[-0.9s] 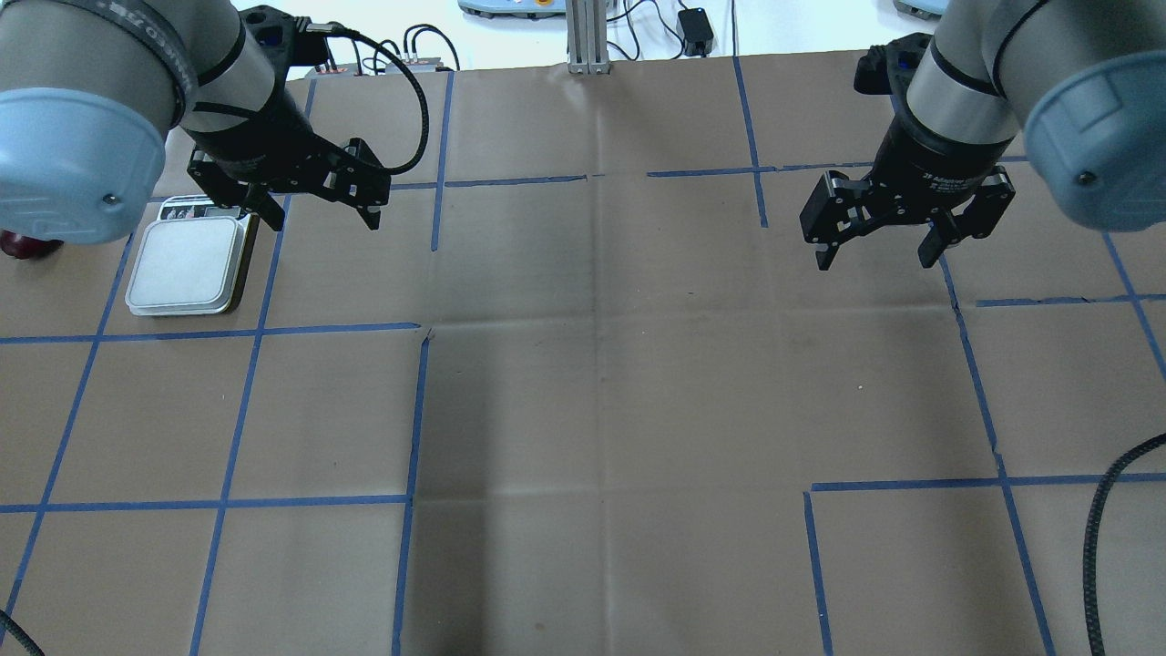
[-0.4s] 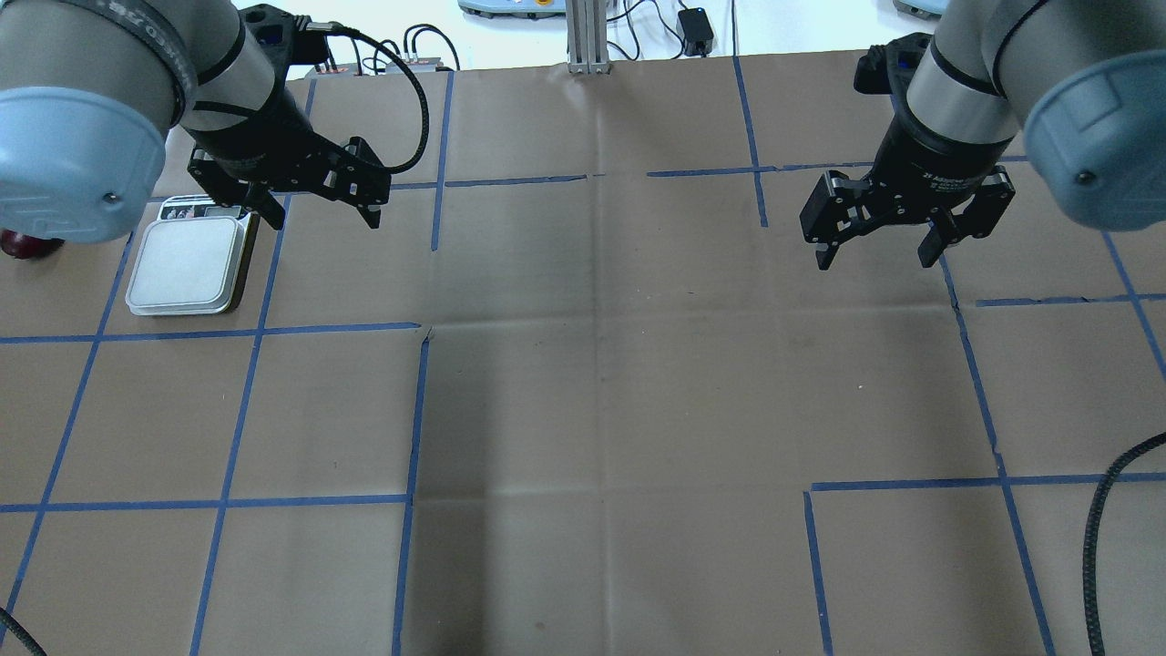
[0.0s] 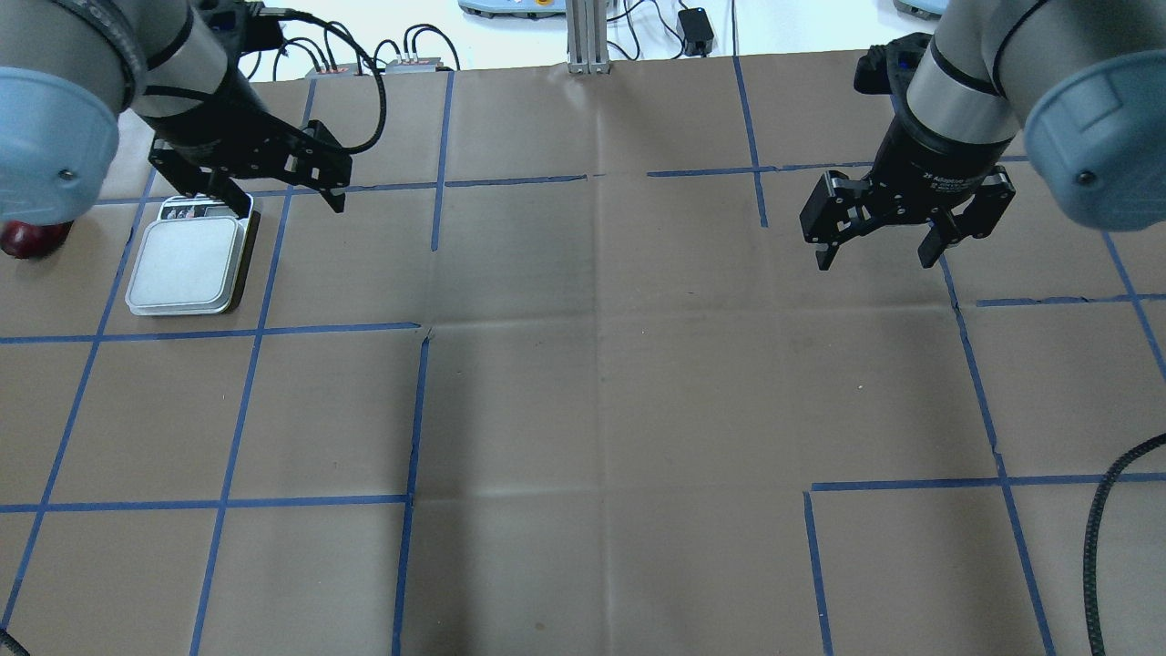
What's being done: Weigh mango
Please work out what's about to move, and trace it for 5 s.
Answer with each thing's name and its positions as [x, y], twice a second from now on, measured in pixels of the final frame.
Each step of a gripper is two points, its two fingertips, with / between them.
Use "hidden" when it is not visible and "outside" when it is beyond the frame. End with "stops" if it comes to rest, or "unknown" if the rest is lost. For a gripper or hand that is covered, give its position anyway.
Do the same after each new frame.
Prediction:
red and yellow mango: [35, 222] [35, 222] [35, 222] [35, 222] [35, 222] [35, 222] [36, 222] [37, 223] [4, 180] [53, 153] [126, 203]
robot's left gripper: [250, 210]/[336, 205] [91, 188]/[169, 184] outside/[22, 170] outside/[8, 155] outside/[13, 185] outside/[40, 203] [23, 214]/[67, 220] [30, 215]/[61, 220] outside/[13, 186] [51, 153]/[88, 150] [143, 199]/[180, 195]

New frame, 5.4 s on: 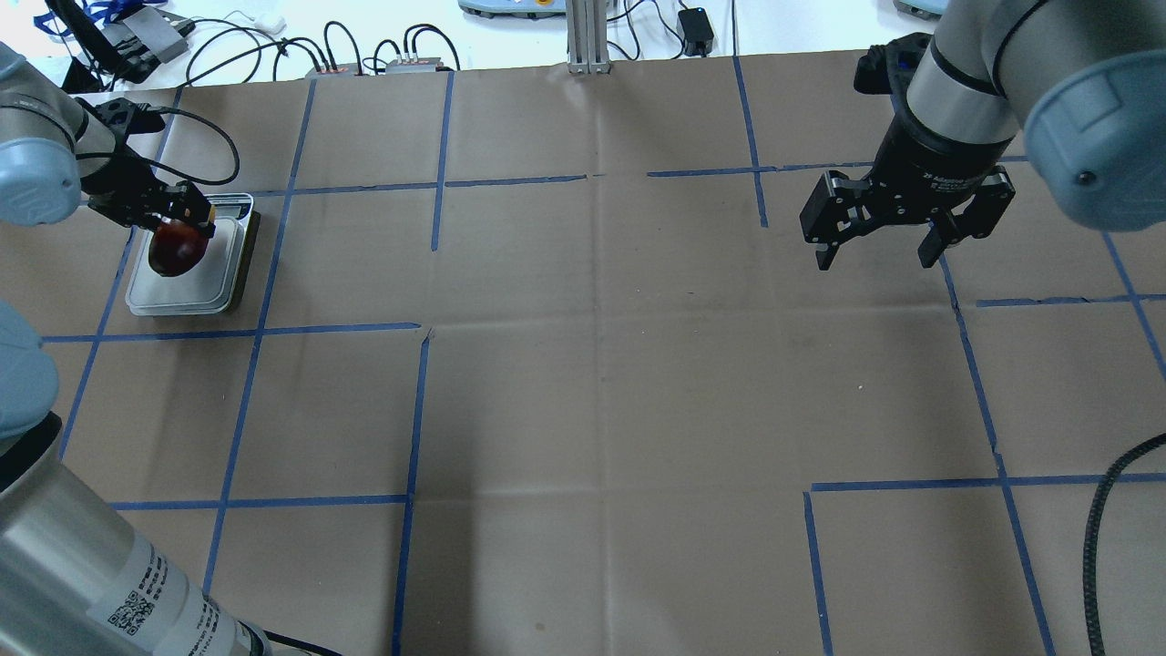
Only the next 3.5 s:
robot's left gripper: [171, 232]/[209, 230] [130, 217]/[189, 215] [82, 189]/[156, 178] [158, 190]/[243, 165] [250, 200]/[337, 178] [278, 212]/[365, 194] [291, 218]/[378, 205] [291, 215]/[376, 217]

